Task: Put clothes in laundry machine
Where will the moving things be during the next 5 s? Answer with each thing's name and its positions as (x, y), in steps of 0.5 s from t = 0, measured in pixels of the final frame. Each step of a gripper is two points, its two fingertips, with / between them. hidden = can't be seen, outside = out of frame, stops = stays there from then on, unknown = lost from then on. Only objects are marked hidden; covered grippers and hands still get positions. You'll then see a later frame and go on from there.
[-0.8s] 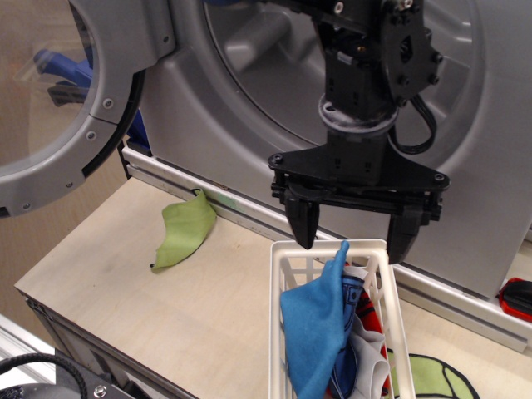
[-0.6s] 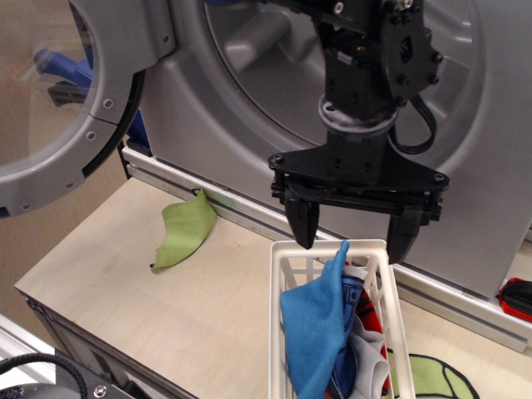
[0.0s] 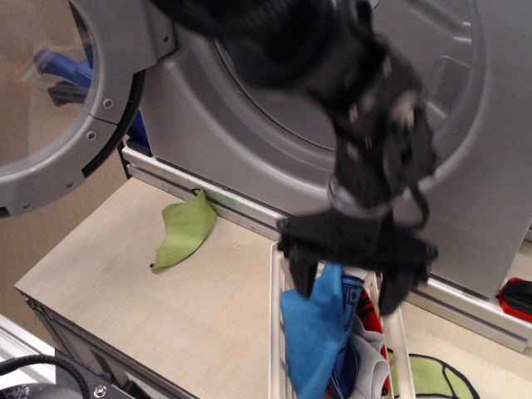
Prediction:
bright blue cloth: (315, 327) (314, 338) (309, 345) (308, 349) (310, 336) (314, 279) (282, 185) (287, 148) (310, 128) (315, 123) (299, 134)
dark blue denim cloth: (345, 335) (343, 345) (339, 352) (336, 358) (336, 347) (342, 290) (309, 191) (314, 154) (338, 133) (344, 126) (337, 133)
light grey cloth: (366, 353) (366, 360) (366, 367) (362, 368) (360, 352) (368, 292) (333, 192) (335, 153) (358, 131) (367, 126) (369, 139)
small red cloth: (364, 339) (363, 348) (360, 361) (360, 366) (359, 355) (362, 301) (332, 201) (333, 165) (355, 144) (358, 136) (338, 145)
red cloth with black logo: hidden hidden hidden hidden hidden (364, 356) (352, 330) stops
black robot gripper: (304, 297)/(386, 314) (308, 325)/(385, 346) (304, 335)/(376, 354) (311, 339)/(360, 352) (320, 322)/(348, 329) (323, 261)/(352, 269) (287, 165)/(317, 171) (292, 132)/(319, 137) (315, 113)/(341, 115) (319, 108)/(353, 108) (295, 119)/(367, 116)

